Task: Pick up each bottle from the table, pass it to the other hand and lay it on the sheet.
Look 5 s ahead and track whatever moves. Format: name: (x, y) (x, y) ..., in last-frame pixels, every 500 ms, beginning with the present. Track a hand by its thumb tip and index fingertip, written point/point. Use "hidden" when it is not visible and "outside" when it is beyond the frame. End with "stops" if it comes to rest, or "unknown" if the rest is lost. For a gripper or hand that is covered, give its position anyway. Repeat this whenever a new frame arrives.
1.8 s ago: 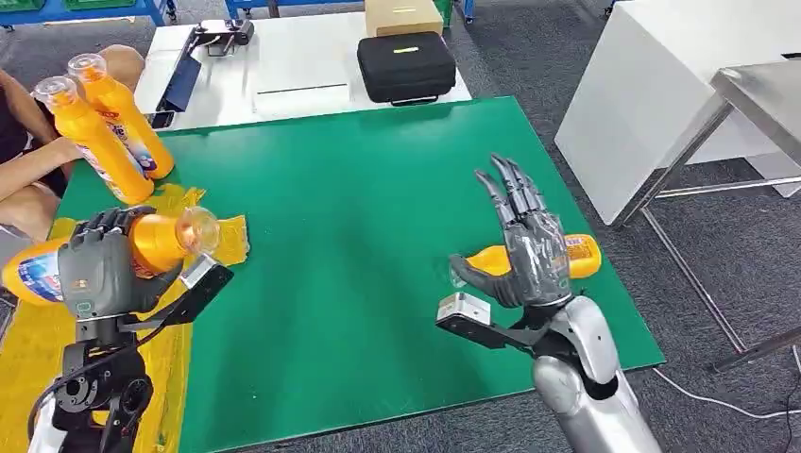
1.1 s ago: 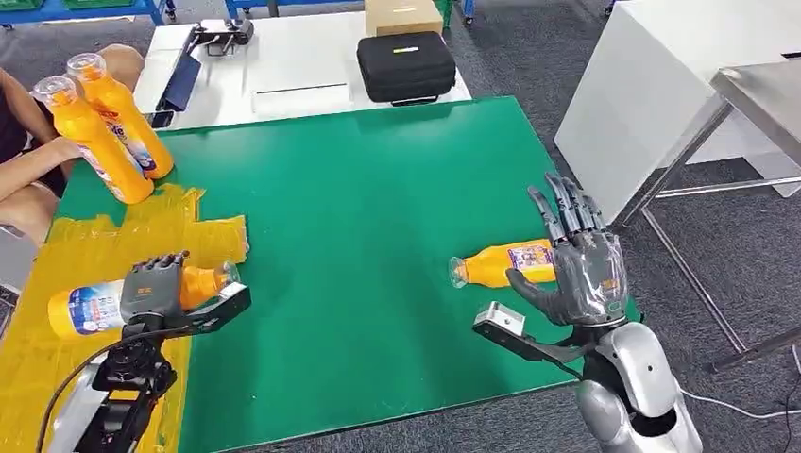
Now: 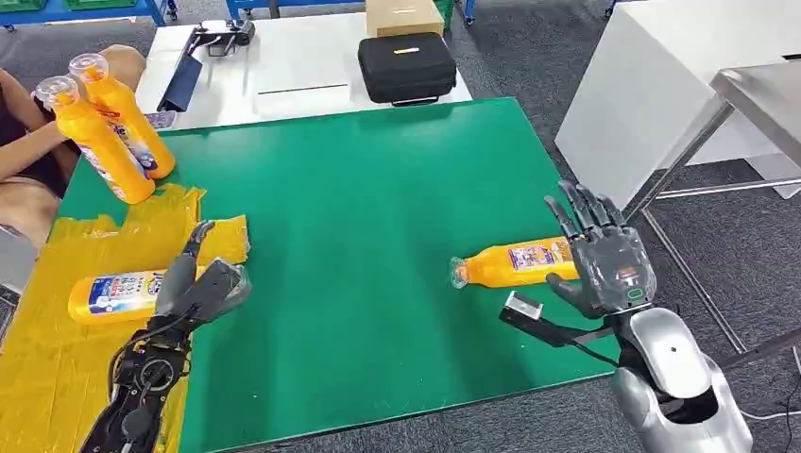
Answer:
orange detergent bottle: (153, 292) (153, 292) (153, 292) (140, 287) (110, 286) (71, 267) (37, 205) (17, 152) (44, 142) stops
orange detergent bottle: (529, 262) (529, 262) (529, 262) (529, 262) (529, 262) (529, 262) (527, 263) (525, 265) (514, 252) (475, 191) (460, 183)
left robot hand: (244, 285)/(209, 223) (247, 282)/(206, 204) (250, 278)/(204, 185) (253, 276)/(205, 178) (256, 275)/(207, 179) (261, 274)/(214, 180) (269, 272)/(227, 182) (276, 271)/(236, 184) (275, 271)/(234, 188) (278, 284)/(245, 193) (319, 298)/(316, 185)
right robot hand: (549, 277)/(547, 198) (549, 278)/(551, 209) (548, 280)/(555, 220) (553, 280)/(562, 221) (556, 280)/(563, 219) (550, 281)/(552, 225) (545, 283)/(540, 234) (540, 286)/(532, 243) (525, 279)/(529, 237) (465, 238)/(502, 192) (425, 233)/(485, 199)
human hand on the left: outside outside (46, 135)/(51, 141) (72, 195)/(61, 206) (81, 254)/(54, 280) (48, 238)/(31, 275) (31, 205)/(39, 225) (27, 178)/(53, 187) (62, 179)/(82, 195) (58, 182)/(72, 208) (54, 208)/(52, 227)

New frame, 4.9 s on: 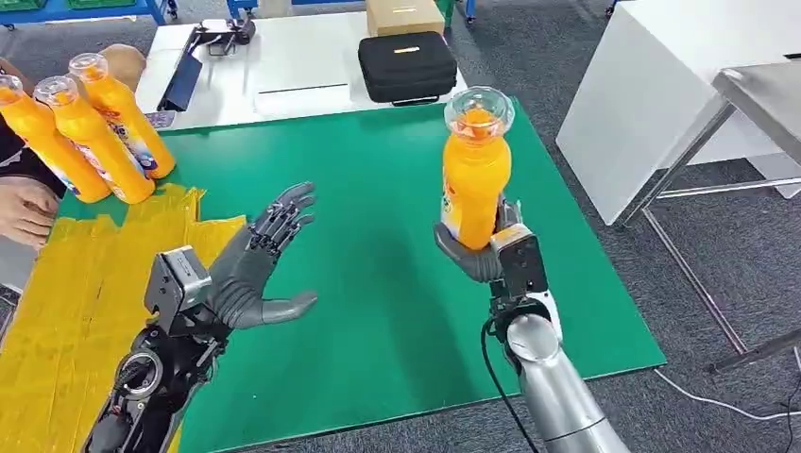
orange detergent bottle: (474, 179) (404, 200) (351, 221) (331, 230) (321, 235) (307, 240) (283, 235) (258, 228) (232, 220) (148, 241) (123, 278)
left robot hand: (315, 297)/(312, 185) (333, 303)/(334, 183) (341, 295)/(325, 190) (342, 287)/(311, 196) (341, 284)/(315, 184) (341, 279)/(321, 163) (321, 265)/(300, 162) (297, 250)/(270, 166) (273, 235)/(241, 171) (200, 254)/(177, 193) (177, 284)/(166, 231)
right robot hand: (437, 226)/(498, 195) (376, 258)/(434, 212) (337, 288)/(388, 225) (325, 301)/(371, 231) (316, 304)/(362, 236) (304, 307)/(349, 242) (308, 303)/(346, 229) (316, 297)/(346, 211) (324, 290)/(346, 194) (419, 281)/(472, 175) (494, 284)/(569, 188)
human hand on the left: (58, 203)/(54, 223) (40, 230)/(46, 246) (33, 240)/(43, 255) (33, 240)/(43, 255) (38, 237)/(44, 253) stops

